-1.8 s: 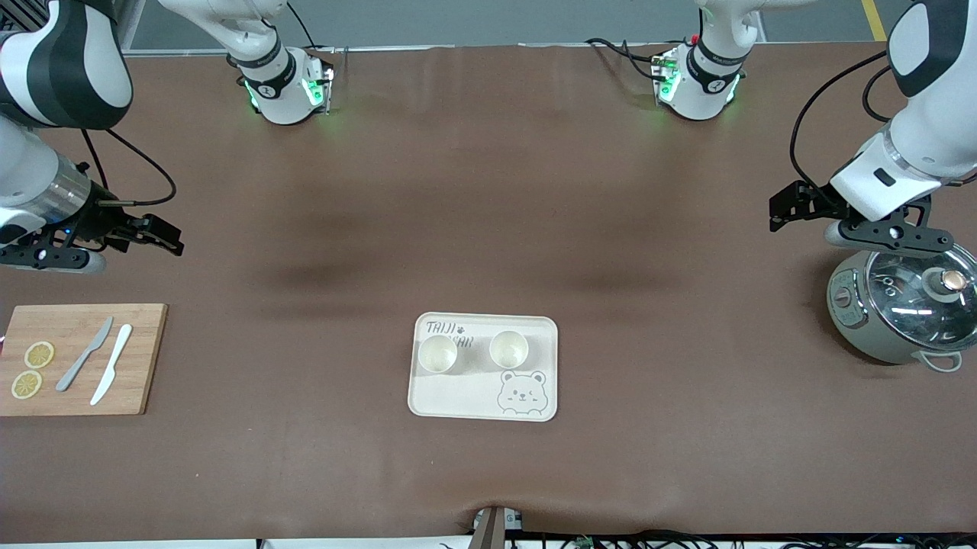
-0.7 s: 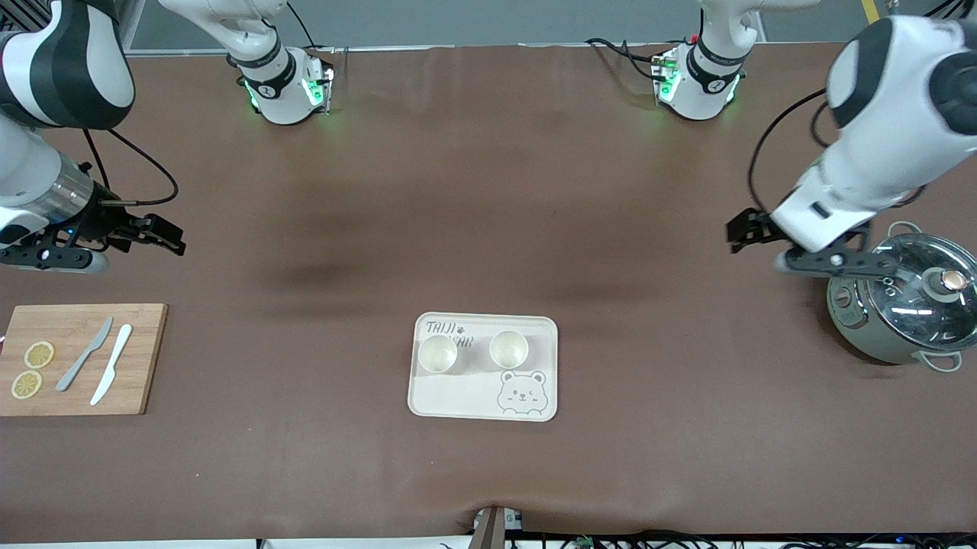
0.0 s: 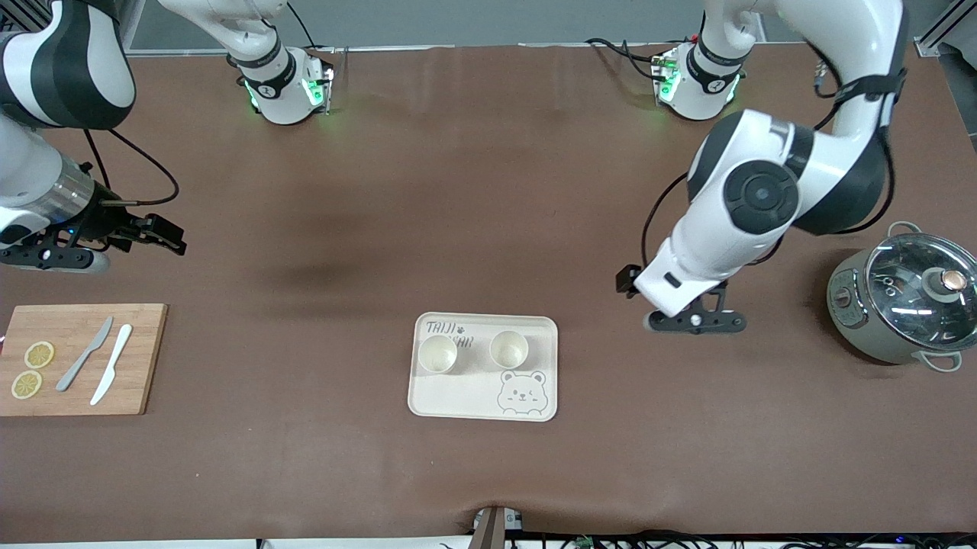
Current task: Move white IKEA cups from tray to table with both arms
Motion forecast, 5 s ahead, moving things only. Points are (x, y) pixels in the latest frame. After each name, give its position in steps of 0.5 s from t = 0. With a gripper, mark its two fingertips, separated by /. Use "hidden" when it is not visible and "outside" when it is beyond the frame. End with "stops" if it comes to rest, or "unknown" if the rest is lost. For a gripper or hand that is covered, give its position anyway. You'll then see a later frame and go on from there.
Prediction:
robot's left gripper: (629, 293)/(683, 294) (579, 329)/(628, 329) (542, 338)/(589, 337) (526, 343)/(571, 342) (513, 340)/(557, 340) (510, 341)/(552, 341) stops

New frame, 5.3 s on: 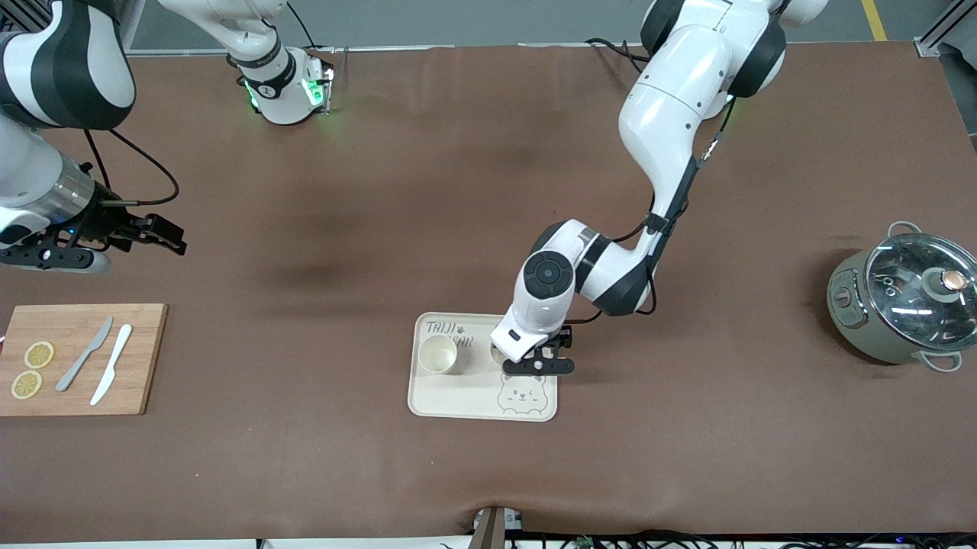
white cup: (508, 349) (508, 348) (507, 348) hidden hidden hidden (596, 321) (626, 306) (656, 291) (679, 277) (697, 263)
robot's left gripper: (509, 348)/(550, 348) (520, 348)/(532, 348) (523, 348)/(525, 348) (530, 345)/(532, 345) (548, 335)/(550, 335) (584, 335)/(586, 336) (614, 328)/(616, 328) (638, 311)/(639, 311) (676, 298)/(678, 298) (694, 286)/(696, 286) (709, 267)/(711, 268)
robot's right gripper: (132, 247)/(182, 250) (132, 247)/(182, 250) (132, 247)/(182, 250) (132, 247)/(182, 250) (132, 248)/(182, 250) (165, 247)/(215, 253) (281, 264)/(325, 278) (348, 297)/(388, 317) (371, 315)/(409, 336) (395, 321)/(430, 344) (398, 325)/(432, 347)

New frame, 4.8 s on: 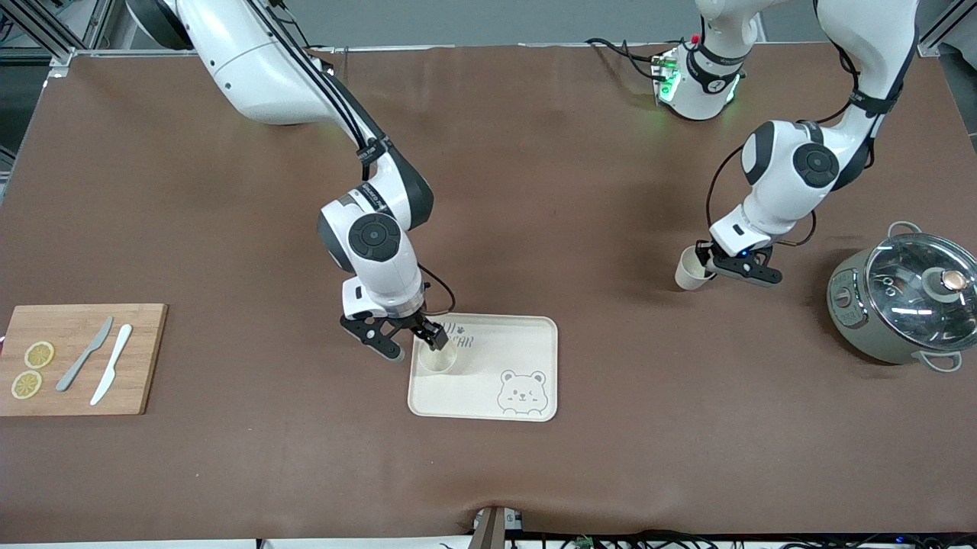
white cup: (693, 268) (703, 256) (711, 245) (711, 244) (711, 242) (711, 241) (707, 243) (706, 244) (709, 244) (716, 246) (722, 247)
white cup: (438, 354) (438, 354) (438, 354) (438, 354) (438, 354) (437, 354) (433, 356) (430, 357) (428, 356) (422, 355) (411, 350)
robot's left gripper: (708, 276)/(709, 276) (719, 260)/(720, 260) (727, 250)/(728, 250) (727, 238)/(729, 239) (720, 240)/(722, 241) (725, 251)/(727, 252) (719, 253)/(721, 254) (719, 254)/(721, 254) (721, 254)/(723, 255) (733, 254)/(735, 255) (728, 252)/(740, 258)
robot's right gripper: (399, 322)/(434, 345) (396, 329)/(430, 351) (396, 332)/(429, 353) (397, 334)/(431, 355) (400, 337)/(431, 356) (405, 341)/(428, 356) (409, 344)/(424, 354) (416, 349)/(419, 351) (417, 350)/(418, 351) (415, 350)/(416, 350) (398, 341)/(399, 342)

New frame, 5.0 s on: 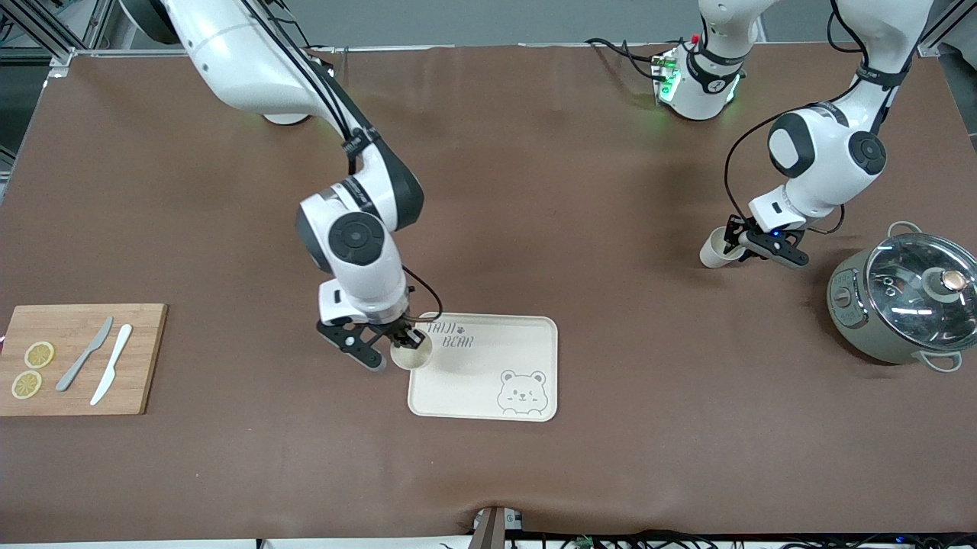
white cup: (411, 349) (299, 320) (206, 288) (202, 296) (223, 304) (236, 314) (244, 323) (248, 327) stops
robot's left gripper: (728, 252)/(741, 258) (725, 248)/(752, 261) (733, 242)/(764, 256) (741, 246)/(781, 263) (749, 267)/(793, 279) (720, 289)/(767, 296) (732, 291)/(781, 297) (764, 277)/(818, 283) (788, 261)/(849, 267) (794, 251)/(858, 258) (815, 226)/(881, 232)
robot's right gripper: (397, 340)/(398, 341) (283, 315)/(284, 315) (185, 288)/(187, 288) (185, 295)/(187, 295) (205, 303)/(207, 303) (217, 314)/(218, 315) (229, 325)/(230, 325) (232, 328)/(233, 328) (234, 329)/(236, 329) (218, 326)/(247, 329) (199, 308)/(239, 311)

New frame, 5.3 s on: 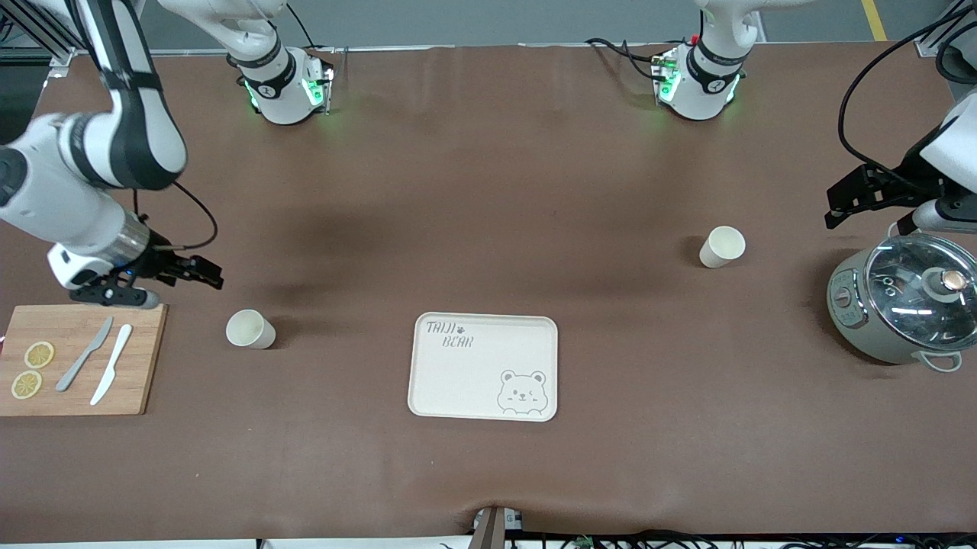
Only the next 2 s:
robot's left gripper: (829, 225)/(896, 230) (821, 210)/(885, 217) (807, 219)/(868, 226) (807, 227)/(868, 235) (806, 229)/(868, 237)
robot's right gripper: (174, 280)/(217, 282) (127, 221)/(178, 222) (104, 205)/(159, 206) (94, 206)/(150, 207) (84, 208)/(142, 210)

